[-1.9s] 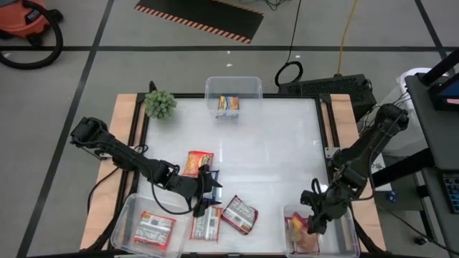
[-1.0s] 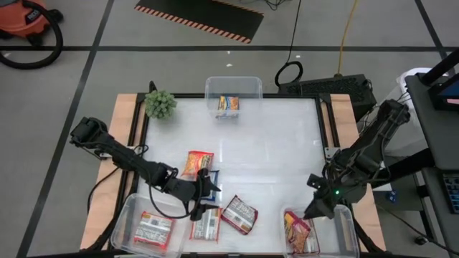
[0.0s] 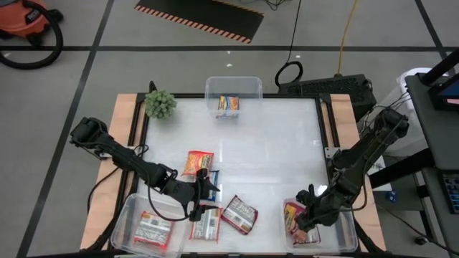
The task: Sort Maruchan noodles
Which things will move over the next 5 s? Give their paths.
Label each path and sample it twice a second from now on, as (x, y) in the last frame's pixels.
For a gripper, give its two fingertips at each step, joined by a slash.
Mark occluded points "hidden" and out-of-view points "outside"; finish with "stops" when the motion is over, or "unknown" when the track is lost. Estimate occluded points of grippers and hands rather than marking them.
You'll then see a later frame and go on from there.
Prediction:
orange noodle packet: (198, 163) (198, 163) (198, 163) (198, 163) (198, 163) (198, 163) (199, 163) (199, 158) (199, 157) stops
robot's left gripper: (220, 191)/(218, 207) (219, 191)/(217, 207) (219, 189)/(217, 205) (217, 169)/(218, 184) (208, 156)/(208, 170) (195, 158)/(193, 172) (192, 160)/(190, 174) (189, 153)/(188, 167) (181, 153)/(181, 165) (186, 163)/(184, 171) (187, 162)/(185, 170)
robot's right gripper: (301, 230)/(304, 228) (306, 229)/(309, 227) (306, 225)/(309, 223) (282, 186)/(284, 182) (259, 170)/(260, 166) (253, 167)/(254, 163) (250, 165)/(250, 161) stops

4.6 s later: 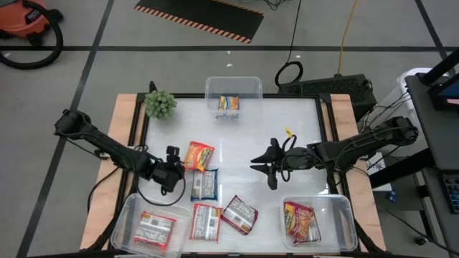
orange noodle packet: (198, 156) (200, 153) (202, 150) (204, 148) (201, 148) (198, 149) (181, 179) (160, 216) (158, 225) stops
robot's left gripper: (184, 163)/(183, 171) (187, 161)/(186, 167) (189, 160)/(189, 160) (196, 140)/(196, 140) (192, 131)/(192, 131) (187, 138)/(187, 138) (171, 164)/(171, 164) (154, 206)/(154, 206) (154, 212)/(154, 212) (153, 215)/(153, 215) (151, 217)/(151, 217)
robot's right gripper: (250, 166)/(251, 162) (250, 166)/(251, 161) (250, 165)/(250, 161) (241, 158)/(242, 153) (221, 161)/(224, 152) (220, 163)/(223, 152) (226, 168)/(228, 157) (228, 181)/(229, 171) stops

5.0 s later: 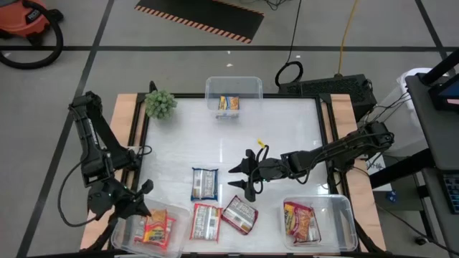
orange noodle packet: (156, 226) (152, 227) (149, 229) (147, 229) (149, 229) (149, 229) (150, 226) (151, 221) (151, 220) (150, 222) (147, 232)
robot's left gripper: (151, 217)/(151, 217) (142, 222)/(137, 226) (147, 216)/(142, 221) (150, 211)/(146, 215) (136, 231)/(136, 231) (144, 236)/(144, 236) (161, 227)/(161, 227) (170, 216)/(170, 216) (171, 183)/(171, 183) (162, 186)/(162, 186) (153, 200)/(153, 200)
robot's right gripper: (228, 182)/(229, 172) (228, 182)/(229, 172) (227, 179)/(229, 169) (228, 178)/(229, 168) (231, 179)/(233, 169) (232, 179)/(233, 169) (233, 180)/(234, 170) (237, 185)/(238, 175) (243, 202)/(243, 191) (244, 204)/(244, 193) (248, 207)/(247, 196)

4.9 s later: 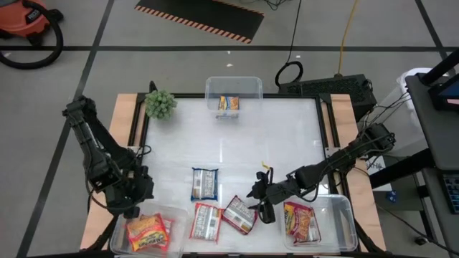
maroon and white noodle packet: (240, 215) (240, 215) (240, 215) (240, 215) (240, 215) (240, 213) (245, 182) (240, 182) (237, 182) (237, 188) (235, 190)
robot's left gripper: (154, 198)/(154, 198) (163, 192)/(163, 192) (176, 179)/(176, 179) (177, 178)/(177, 178) (178, 179)/(178, 179) (178, 179)/(178, 179) (180, 181)/(180, 181) (191, 173)/(191, 174) (210, 172)/(210, 180) (223, 175)/(221, 188) (229, 182)/(226, 198)
robot's right gripper: (248, 208)/(247, 197) (248, 210)/(248, 199) (251, 214)/(252, 204) (257, 219)/(257, 209) (256, 217)/(255, 208) (254, 207)/(253, 207) (247, 183)/(247, 183) (242, 176)/(242, 176) (242, 178)/(242, 178) (242, 186)/(242, 186) (240, 185)/(240, 185)

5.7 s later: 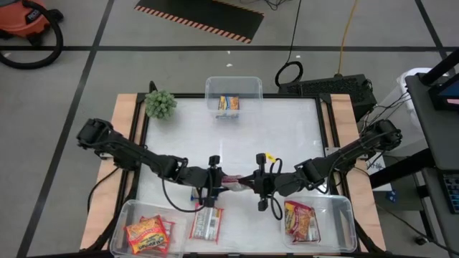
maroon and white noodle packet: (234, 183) (234, 174) (232, 169) (229, 163) (228, 165) (227, 167) (227, 169) (228, 171) (228, 171) (226, 171) (231, 178)
robot's left gripper: (233, 179)/(232, 188) (227, 170)/(227, 178) (223, 160)/(224, 167) (222, 160)/(223, 167) (221, 163)/(222, 170) (220, 163)/(220, 170) (222, 166)/(223, 173) (224, 167)/(224, 175) (223, 167)/(224, 175) (218, 163)/(220, 177) (196, 152)/(200, 166)
robot's right gripper: (238, 180)/(238, 180) (238, 179)/(238, 176) (233, 171)/(236, 160) (231, 176)/(233, 161) (227, 177)/(228, 162) (230, 181)/(231, 165) (231, 178)/(232, 159) (230, 178)/(229, 164) (229, 173)/(229, 165) (230, 173)/(230, 165) (233, 176)/(233, 169)

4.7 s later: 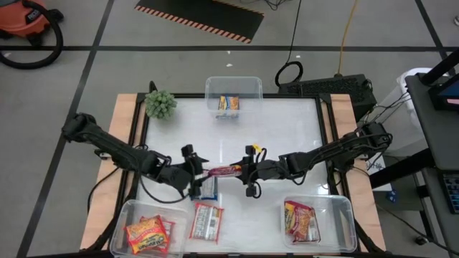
maroon and white noodle packet: (225, 171) (236, 183) (249, 199) (268, 220) (288, 224) (302, 221) (316, 218) (323, 221) (324, 225) stops
robot's left gripper: (209, 161)/(212, 174) (194, 151)/(198, 164) (195, 154)/(199, 167) (195, 157)/(199, 170) (195, 157)/(199, 169) (195, 156)/(199, 169) (195, 156)/(199, 169) (195, 156)/(199, 169) (195, 156)/(199, 169) (195, 156)/(199, 170) (195, 161)/(197, 174)
robot's right gripper: (230, 173)/(231, 166) (236, 181)/(236, 173) (254, 209)/(253, 201) (274, 225)/(273, 217) (298, 228)/(299, 221) (317, 221)/(320, 215) (330, 208)/(336, 203) (326, 213)/(333, 209) (311, 225)/(320, 219) (273, 214)/(276, 204) (230, 194)/(232, 182)

